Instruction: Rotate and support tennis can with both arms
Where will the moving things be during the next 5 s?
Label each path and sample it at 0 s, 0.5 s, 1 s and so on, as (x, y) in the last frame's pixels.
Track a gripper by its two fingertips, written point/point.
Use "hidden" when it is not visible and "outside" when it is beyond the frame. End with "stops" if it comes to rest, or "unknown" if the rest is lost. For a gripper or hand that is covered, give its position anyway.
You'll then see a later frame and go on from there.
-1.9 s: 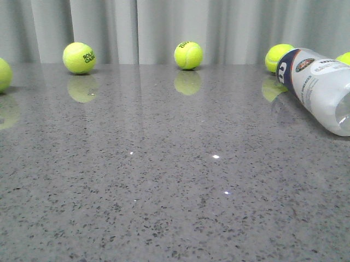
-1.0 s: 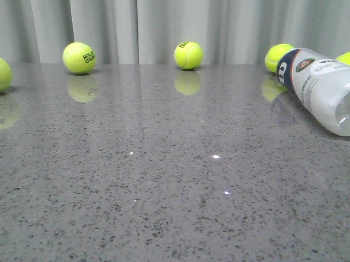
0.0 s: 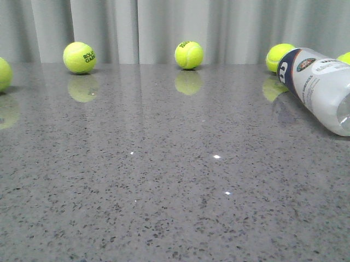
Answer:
Wilson tennis ball can: (322, 89) (322, 89) (322, 89) (322, 89) (321, 87) (303, 72) (234, 42) (207, 71) (191, 91) (198, 103) (207, 119)
robot's right gripper: outside outside outside outside (331, 88)/outside (319, 75)/outside (234, 56)/(236, 45) (215, 105)/(206, 88) (213, 119)/(204, 98) (223, 84)/(211, 64) (238, 19)/(238, 19)

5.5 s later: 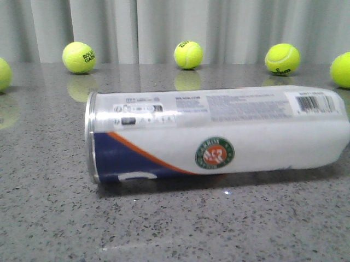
Wilson tennis ball can: (215, 134) (228, 156) (235, 170) (223, 147) (212, 128) (205, 116) (199, 104) (189, 83) (155, 36) (91, 16) (64, 29)
robot's left gripper: outside outside outside outside outside (61, 89)/(84, 51) (135, 94)/(145, 60) (148, 70)/(148, 66) outside outside outside

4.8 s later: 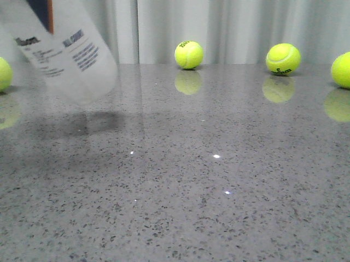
Wilson tennis ball can: (47, 21) (86, 39) (107, 48) (125, 49) (139, 49) stops

